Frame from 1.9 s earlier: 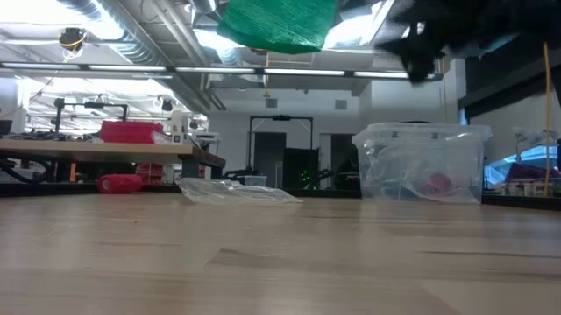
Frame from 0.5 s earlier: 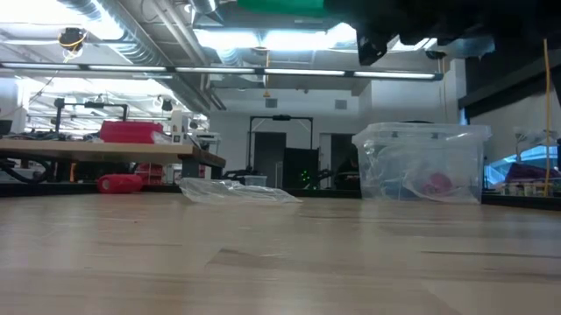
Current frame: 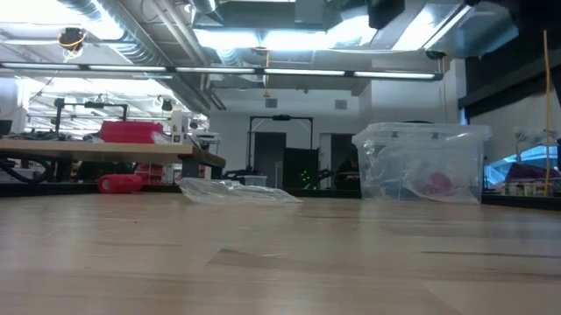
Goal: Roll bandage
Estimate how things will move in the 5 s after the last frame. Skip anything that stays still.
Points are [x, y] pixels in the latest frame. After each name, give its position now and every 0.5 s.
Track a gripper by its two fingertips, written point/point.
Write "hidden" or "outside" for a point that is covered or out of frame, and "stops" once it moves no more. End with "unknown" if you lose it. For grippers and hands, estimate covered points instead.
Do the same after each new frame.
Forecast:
green bandage roll: hidden [340, 0] [337, 0] [333, 0] [324, 63] [326, 146] [317, 159] [309, 172] [300, 186] stops
robot's left gripper: outside outside outside outside [296, 53]/[296, 53] [299, 138]/[299, 138] [276, 177]/[276, 177] [273, 184]/[273, 184] [272, 185]/[272, 185] stops
robot's right gripper: outside outside outside outside [310, 40]/[311, 46] [314, 126]/[317, 132] [306, 174]/[311, 175] [308, 178]/[307, 169] [317, 159]/[313, 154] [302, 183]/[297, 180] [302, 169]/[297, 169]

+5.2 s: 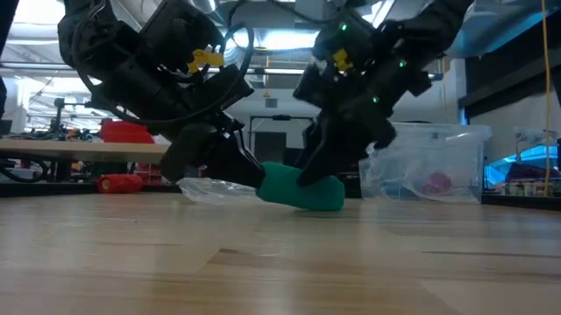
clear zipper bag: [235, 192] [235, 192] [235, 192] [235, 192] [235, 192] [229, 192] [222, 193] [215, 194] [218, 195] [219, 195] [217, 191]
robot's left gripper: [270, 188]/[270, 188] [270, 187]/[270, 188] [260, 181]/[258, 184] [238, 144]/[235, 145] [269, 139]/[270, 139] [241, 145]/[243, 146] [202, 203]/[202, 205] [192, 210]/[192, 211] [201, 206]/[201, 208] [203, 205]/[203, 207] [205, 199]/[205, 200]
robot's right gripper: [298, 183]/[289, 182] [302, 208]/[295, 204] [307, 211]/[304, 209] [307, 210]/[303, 208] [320, 185]/[311, 185] [348, 145]/[337, 151] [321, 137]/[316, 145] [292, 136]/[302, 148] [282, 169]/[297, 188] [262, 176]/[278, 195] [267, 183]/[268, 184]

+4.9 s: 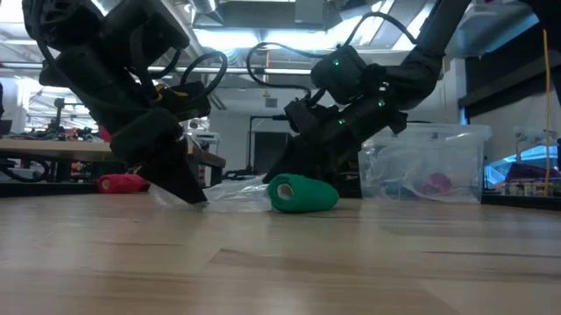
clear zipper bag: [220, 194] [203, 179] [168, 143] [169, 144] [174, 143] [183, 141] [162, 134] [172, 129] [178, 129] [183, 130] [196, 141]
robot's left gripper: [203, 204]/[204, 206] [191, 94]/[188, 89] [228, 72]/[228, 53] [249, 86]/[250, 73] [246, 87]/[246, 82] [244, 84]/[244, 82] [233, 73]/[232, 71] [238, 62]/[238, 60] [239, 60]/[239, 58] [240, 60]/[239, 57] [222, 78]/[221, 76]
robot's right gripper: [265, 181]/[269, 184] [255, 159]/[256, 159] [236, 103]/[236, 103] [237, 106]/[237, 106] [237, 106]/[237, 106] [238, 102]/[239, 103] [255, 62]/[259, 74] [254, 60]/[256, 67] [253, 59]/[255, 63] [252, 55]/[252, 55] [255, 64]/[255, 64]

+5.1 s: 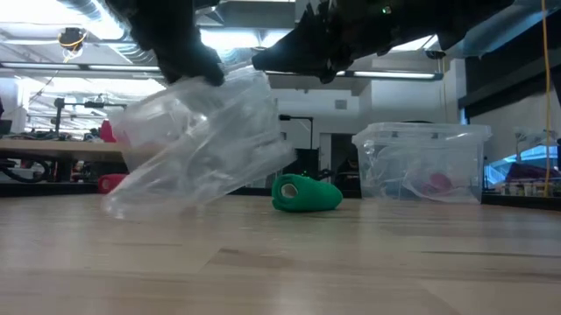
clear zipper bag: [199, 144] [206, 142] [204, 142] [201, 138] [198, 133] [195, 127] [194, 124] [200, 119] [211, 101] [182, 74] [209, 81]
robot's left gripper: [216, 83]/[215, 81] [174, 108]/[173, 106] [118, 132]/[115, 130] [97, 132]/[84, 123] [189, 42]/[184, 26] [183, 66]/[178, 52] [182, 65]/[176, 49] [190, 94]/[185, 83] [209, 117]/[205, 111] [166, 64]/[166, 64] [199, 66]/[199, 66]
robot's right gripper: [255, 64]/[255, 64] [255, 64]/[255, 64] [255, 64]/[255, 64] [255, 63]/[255, 63] [248, 39]/[248, 39] [247, 34]/[247, 34] [247, 34]/[247, 34] [245, 24]/[245, 24] [244, 12]/[244, 12] [242, 16]/[245, 16] [225, 3]/outside

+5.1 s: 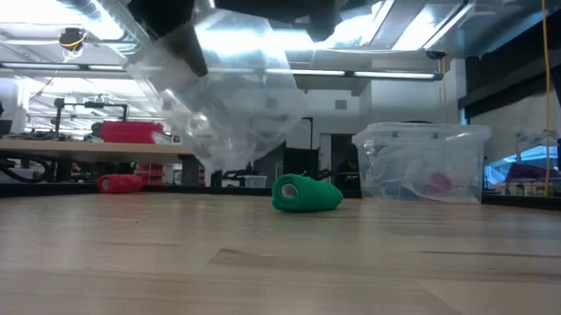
clear zipper bag: [217, 84] [209, 96] [201, 109] [200, 118] [193, 118] [181, 135] [175, 162] [180, 161] [187, 158] [195, 155] [192, 154]
robot's left gripper: [203, 74]/[203, 74] [203, 76]/[203, 76] [206, 74]/[206, 74] [207, 73]/[207, 73] [216, 71]/[216, 71] [209, 75]/[210, 75] [197, 125]/[197, 125] [203, 122]/[203, 123] [202, 123]/[202, 124] stops
robot's right gripper: outside [215, 42]/[214, 23] [226, 71]/[218, 50] [221, 65]/[217, 55] [225, 71]/[225, 69] [202, 130]/[202, 129] [198, 189]/[199, 188] [194, 182]/[196, 178] [195, 144]/[199, 136] [247, 107]/[243, 103] [325, 114]/[312, 110]

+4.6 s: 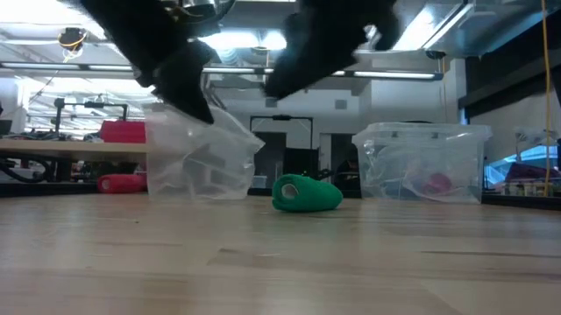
green bandage roll: [307, 193] [307, 193] [307, 193] hidden hidden hidden hidden hidden hidden hidden [272, 4]
clear zipper bag: [201, 152] [189, 155] [192, 155] [207, 148] [223, 141] [240, 122] [261, 62] [266, 41] [260, 20] [256, 9] [252, 0]
robot's left gripper: [206, 122]/[206, 122] [201, 126]/[201, 126] [202, 126]/[202, 126] [202, 126]/[202, 126] [202, 130]/[202, 130] [243, 78]/[243, 78] [247, 3]/[247, 3] outside outside outside outside
robot's right gripper: [275, 90]/[268, 88] [324, 136]/[311, 131] [316, 179]/[288, 158] [302, 209]/[281, 189] [295, 79]/[289, 79] outside outside outside outside outside outside

